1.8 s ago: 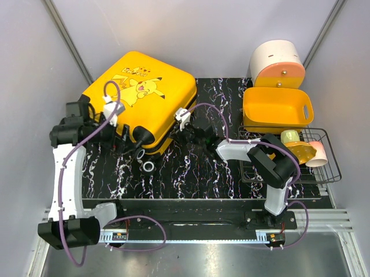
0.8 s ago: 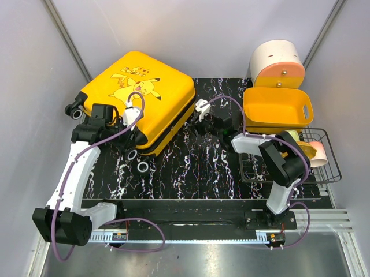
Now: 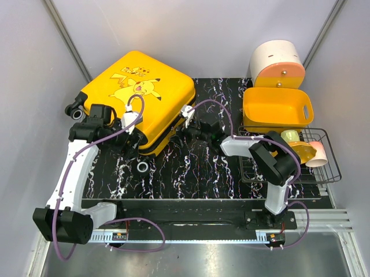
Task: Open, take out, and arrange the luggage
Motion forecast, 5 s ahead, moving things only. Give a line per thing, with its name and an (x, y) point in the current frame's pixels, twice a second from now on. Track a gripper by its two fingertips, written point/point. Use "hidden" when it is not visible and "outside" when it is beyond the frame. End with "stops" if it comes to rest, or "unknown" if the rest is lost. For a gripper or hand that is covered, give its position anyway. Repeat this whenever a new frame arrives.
yellow Pikachu suitcase: (138, 106) (138, 106) (138, 106) (138, 106) (140, 110) (142, 114) stops
robot's left gripper: (125, 145)/(138, 155) (127, 149)/(134, 155) (126, 149)/(134, 154) (120, 151)/(128, 156) (109, 154)/(117, 161) (100, 156)/(108, 164) (101, 157)/(109, 164) (100, 156)/(108, 161) (84, 121)/(101, 121) (99, 125)/(113, 121) (107, 102)/(124, 102)
robot's right gripper: (168, 139)/(175, 130) (169, 136)/(178, 127) (172, 131)/(173, 130) (185, 121)/(185, 121) (197, 121)/(197, 121) (200, 132)/(200, 132) (206, 115)/(206, 115) (197, 109)/(197, 109) (198, 112)/(198, 112) (197, 131)/(197, 131) (187, 143)/(187, 143)

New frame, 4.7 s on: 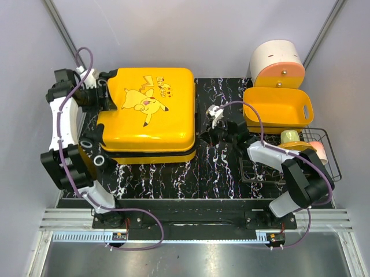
yellow Pikachu suitcase: (147, 115) (142, 114) (142, 115) (141, 114) (140, 112) (140, 111) stops
robot's left gripper: (102, 111)/(117, 109) (96, 114)/(113, 108) (78, 131)/(88, 114) (76, 131)/(81, 113) (81, 124)/(83, 114) (81, 119)/(83, 110) (75, 104)/(93, 93) (164, 122)/(176, 134) (189, 138)/(202, 153) (185, 126)/(199, 139) (186, 125)/(200, 138)
robot's right gripper: (197, 137)/(197, 137) (181, 147)/(181, 147) (181, 146)/(181, 146) (181, 145)/(181, 145) (188, 132)/(188, 132) (197, 107)/(197, 107) (196, 110)/(196, 110) stops

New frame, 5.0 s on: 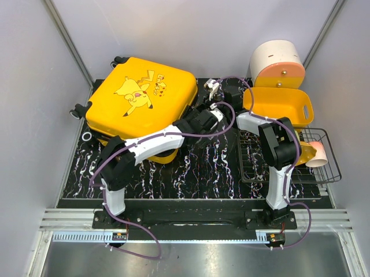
yellow Pikachu suitcase: (141, 110) (141, 110) (141, 110) (141, 110) (140, 112) (140, 116) (143, 124) stops
robot's left gripper: (187, 126)/(200, 138) (191, 126)/(204, 138) (187, 126)/(201, 138) (188, 130)/(200, 137) (188, 133)/(193, 136) (179, 156)/(179, 157) (176, 170)/(176, 171) (176, 171)/(176, 172) (182, 152)/(184, 173) (169, 85)/(183, 105) (92, 82)/(112, 87)
robot's right gripper: (194, 110)/(194, 110) (194, 110)/(194, 110) (194, 110)/(194, 110) (194, 110)/(194, 110) (194, 110)/(194, 110) (199, 124)/(199, 124) (209, 120)/(209, 120) (200, 115)/(200, 115) (202, 99)/(208, 93) (213, 81)/(226, 75) (202, 134)/(213, 131)

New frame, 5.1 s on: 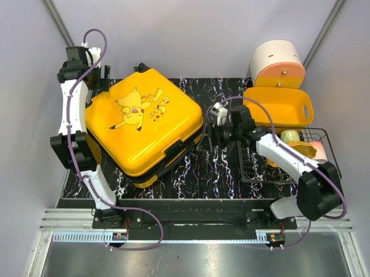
yellow Pikachu suitcase: (142, 125) (142, 125) (144, 115) (145, 111) (145, 111) (146, 115) (150, 125) (141, 120) (133, 114) (139, 104) (145, 98)
robot's left gripper: (87, 87)/(107, 89) (78, 95)/(95, 94) (74, 105)/(90, 105) (91, 122)/(106, 122) (77, 104)/(96, 104) (72, 116)/(88, 115) (86, 149)/(101, 150) (107, 152)/(122, 160) (114, 149)/(129, 156) (137, 140)/(151, 144) (144, 121)/(160, 134)
robot's right gripper: (197, 148)/(207, 145) (185, 155)/(195, 153) (191, 119)/(202, 118) (198, 103)/(211, 100) (198, 139)/(208, 135) (190, 170)/(197, 163) (197, 163)/(204, 157) (198, 130)/(205, 127) (189, 87)/(198, 84) (200, 90)/(213, 86) (208, 99)/(221, 95)

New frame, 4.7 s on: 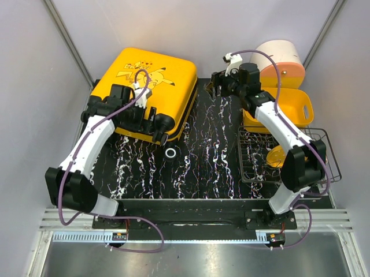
yellow Pikachu suitcase: (145, 98) (145, 98) (145, 97) (146, 97) (145, 95) (143, 95) (145, 100) (145, 100) (146, 100) (145, 95) (141, 87)
robot's left gripper: (140, 125)/(156, 131) (146, 130)/(162, 141) (161, 138)/(174, 144) (162, 122)/(171, 126) (146, 111)/(156, 115) (112, 94)/(136, 114) (142, 135)/(154, 154) (153, 141)/(168, 152) (157, 140)/(166, 145) (135, 106)/(145, 110) (116, 97)/(138, 104)
robot's right gripper: (205, 88)/(220, 83) (208, 111)/(221, 109) (209, 119)/(221, 118) (208, 119)/(215, 119) (175, 99)/(181, 99) (166, 80)/(171, 79) (162, 92)/(171, 89) (200, 104)/(212, 103) (198, 117)/(209, 116) (173, 110)/(178, 108) (147, 78)/(154, 75)

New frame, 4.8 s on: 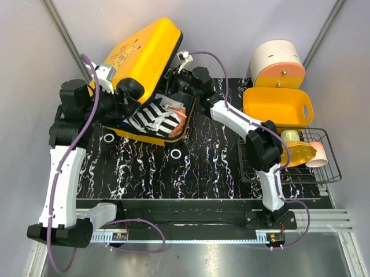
yellow Pikachu suitcase: (143, 88) (137, 86) (127, 81) (115, 77) (107, 77) (105, 77) (105, 78) (105, 80) (98, 81) (93, 81) (90, 80)
robot's left gripper: (126, 99)/(140, 103) (119, 103)/(135, 123) (136, 117)/(146, 131) (96, 84)/(113, 94) (86, 89)/(106, 103) (79, 104)/(93, 122) (65, 99)/(73, 119) (65, 116)/(65, 118) (62, 125)/(62, 126) (59, 123)/(60, 125) (47, 102)/(57, 121)
robot's right gripper: (151, 83)/(157, 81) (134, 81)/(140, 78) (128, 79)/(135, 75) (137, 109)/(145, 102) (157, 137)/(163, 127) (183, 121)/(194, 114) (200, 118)/(213, 115) (196, 122)/(207, 120) (186, 119)/(197, 114) (182, 118)/(192, 113) (172, 125)/(183, 119)

